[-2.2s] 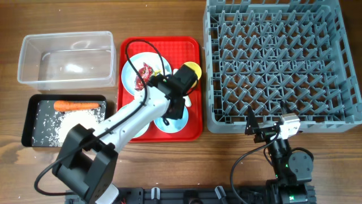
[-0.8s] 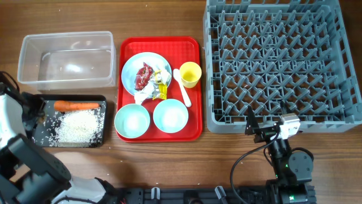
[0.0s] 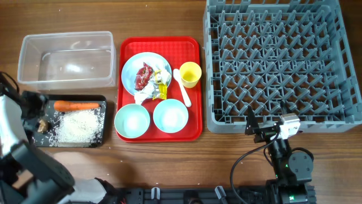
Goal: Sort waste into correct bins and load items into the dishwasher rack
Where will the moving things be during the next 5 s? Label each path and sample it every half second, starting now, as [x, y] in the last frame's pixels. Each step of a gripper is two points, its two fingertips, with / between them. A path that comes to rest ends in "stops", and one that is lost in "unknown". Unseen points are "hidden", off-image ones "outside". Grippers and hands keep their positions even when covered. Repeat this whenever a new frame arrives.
crumpled white napkin ball: [163, 75] [163, 75] [163, 75] [163, 75] [163, 75] [163, 75] [163, 75] hidden [75, 70] hidden [71, 71]
robot's left gripper: [40, 123]/[47, 105] [97, 69]/[107, 53] [144, 60]/[159, 52] [143, 64]/[159, 58] [147, 64]/[163, 59] [151, 66]/[166, 62] [159, 63]/[159, 63] [108, 39]/[108, 39] [53, 71]/[65, 57] [100, 58]/[119, 47] [144, 79]/[166, 74]

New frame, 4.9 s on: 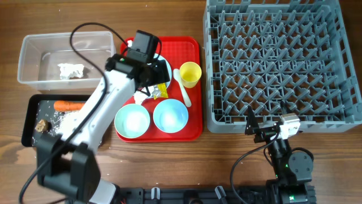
yellow wrapper: [159, 86] [159, 86] [159, 86] [159, 86] [156, 83] [108, 77] [71, 73] hidden hidden [79, 55] [79, 55]
robot's left gripper: [142, 79]/[164, 74] [149, 76]/[164, 73] [156, 75]/[156, 75] [145, 77]/[164, 74] [155, 72]/[155, 72] [73, 51]/[73, 51] [51, 66]/[66, 52] [85, 63]/[96, 38] [106, 63]/[117, 38] [115, 60]/[132, 43] [139, 71]/[160, 65]

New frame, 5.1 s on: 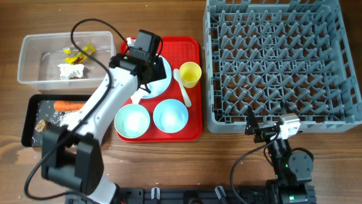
long crumpled white tissue: [140, 92] [140, 92] hidden hidden hidden hidden hidden hidden hidden hidden [97, 65]
robot's left gripper: [136, 75]/[158, 70] [131, 88]/[153, 86] [139, 92]/[154, 90] [148, 92]/[148, 92] [127, 61]/[127, 61] [93, 52]/[95, 51] [82, 42]/[97, 34] [85, 54]/[98, 46] [77, 45]/[78, 44] [79, 50]/[79, 49] [78, 57]/[85, 54]

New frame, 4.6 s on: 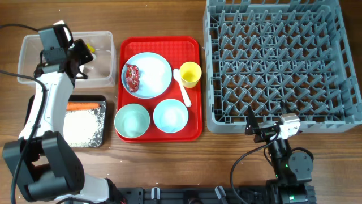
red wrapper: [132, 77] [132, 77] [132, 77] [132, 77] [132, 77] hidden hidden hidden hidden [50, 69] [50, 69]
robot's left gripper: [80, 50]/[80, 50] [78, 58]/[83, 56] [89, 59]/[109, 53] [130, 63]/[148, 63] [135, 69]/[150, 67] [141, 69]/[141, 69] [113, 31]/[113, 31] [50, 47]/[50, 47] [36, 52]/[55, 35] [147, 58]/[153, 57] [185, 88]/[185, 88]

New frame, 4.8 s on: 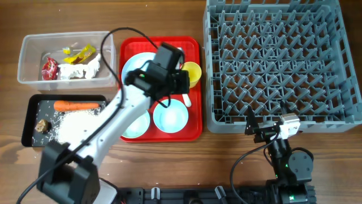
robot's left gripper: [183, 82]/[185, 82] [182, 90]/[182, 90] [176, 87]/[178, 87] [145, 88]/[151, 86] [138, 88]/[155, 84] [136, 77]/[161, 70] [141, 70]/[168, 64] [159, 79]/[186, 76] [162, 73]/[189, 69] stops

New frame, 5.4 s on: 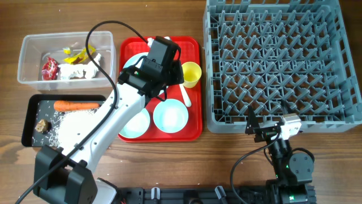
yellow cup: [190, 74] [190, 74] [190, 74] [190, 74] [190, 74] [184, 66] [172, 53] [166, 46] [171, 53] [176, 58] [174, 56]
robot's left gripper: [174, 71]/[176, 71] [169, 68]/[169, 68] [172, 66]/[172, 66] [176, 71]/[182, 69] [180, 75]/[185, 74] [183, 75]/[183, 74] [169, 62]/[169, 62] [158, 50]/[158, 50] [165, 56]/[165, 56] [171, 60]/[171, 60] [171, 58]/[171, 58]
robot's right gripper: [251, 106]/[281, 101] [254, 99]/[284, 94] [254, 59]/[283, 62] [242, 71]/[269, 73] [241, 73]/[268, 74] [241, 73]/[269, 74] [241, 74]/[268, 74] [216, 79]/[227, 66] [196, 81]/[201, 62] [191, 74]/[191, 52] [177, 66]/[182, 43]

